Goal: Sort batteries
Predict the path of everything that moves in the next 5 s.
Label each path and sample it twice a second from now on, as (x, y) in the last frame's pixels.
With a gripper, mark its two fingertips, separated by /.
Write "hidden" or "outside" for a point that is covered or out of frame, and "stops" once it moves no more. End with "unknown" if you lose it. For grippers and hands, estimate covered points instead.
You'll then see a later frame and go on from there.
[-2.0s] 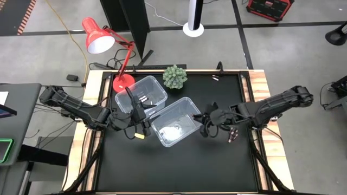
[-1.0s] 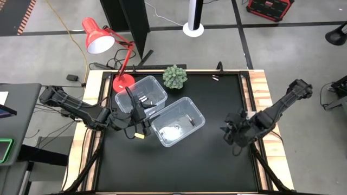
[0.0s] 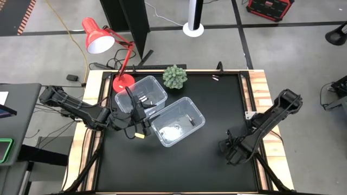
black and copper battery: hidden hidden hidden hidden (209, 150) (199, 134) (190, 120) (185, 122) (179, 129) (173, 137) (171, 138)
robot's right gripper: (228, 141)/(235, 139) (227, 142)/(231, 141) (227, 143)/(228, 142) (221, 146)/(221, 145) (216, 154)/(216, 153) (204, 139)/(204, 138) (192, 118)/(194, 115) (208, 123)/(213, 115) (229, 133)/(236, 128) (232, 140)/(239, 135) (234, 142)/(238, 135)

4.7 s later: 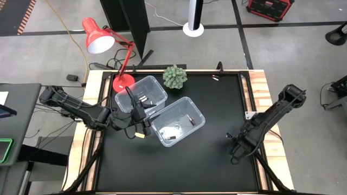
black and copper battery: hidden hidden hidden hidden hidden hidden hidden (210, 138) (195, 121) (190, 121) (190, 122)
robot's right gripper: (234, 140)/(239, 134) (234, 142)/(238, 136) (232, 144)/(235, 139) (232, 144)/(233, 142) (231, 145)/(231, 145) (222, 148)/(222, 148) (219, 147)/(219, 147) (210, 142)/(210, 142) (192, 120)/(192, 120) (191, 119)/(193, 112) (220, 118)/(224, 111)

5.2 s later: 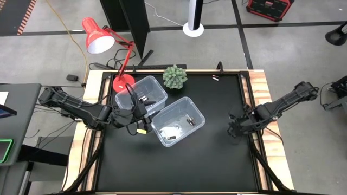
black and copper battery: hidden hidden hidden hidden hidden hidden hidden hidden (198, 125) (186, 127) (183, 126)
robot's right gripper: (229, 124)/(233, 117) (229, 133)/(234, 126) (229, 135)/(234, 128) (227, 136)/(232, 128) (227, 135)/(231, 129) (227, 135)/(231, 130) (224, 135)/(228, 130) (215, 143)/(216, 136) (197, 130)/(197, 123) (193, 127)/(194, 114) (219, 127)/(225, 117)

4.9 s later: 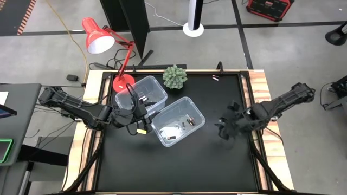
robot's right gripper: (214, 125)/(219, 114) (230, 138)/(237, 130) (230, 137)/(237, 129) (228, 134)/(236, 127) (228, 133)/(238, 129) (228, 132)/(240, 133) (228, 132)/(240, 134) (230, 132)/(241, 131) (230, 134)/(240, 128) (229, 135)/(238, 129) (227, 136)/(237, 131)

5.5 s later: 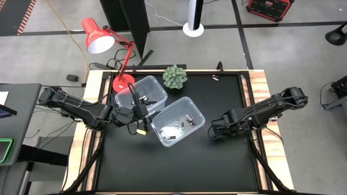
robot's right gripper: (225, 137)/(236, 134) (225, 136)/(236, 134) (221, 133)/(232, 131) (227, 125)/(231, 122) (233, 115)/(233, 115) (238, 127)/(238, 127) (238, 136)/(238, 135) (237, 133)/(235, 127) (234, 133)/(232, 128) stops

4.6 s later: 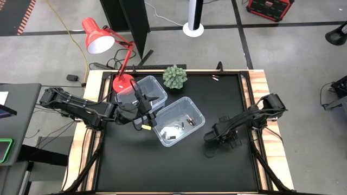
robot's right gripper: (235, 134)/(233, 129) (233, 133)/(232, 131) (228, 133)/(228, 133) (224, 134)/(224, 134) (196, 124)/(196, 124) (194, 125)/(194, 116) (221, 129)/(222, 120) (235, 139)/(241, 133) (236, 138)/(243, 135) (239, 142)/(244, 138) (242, 139)/(243, 132)

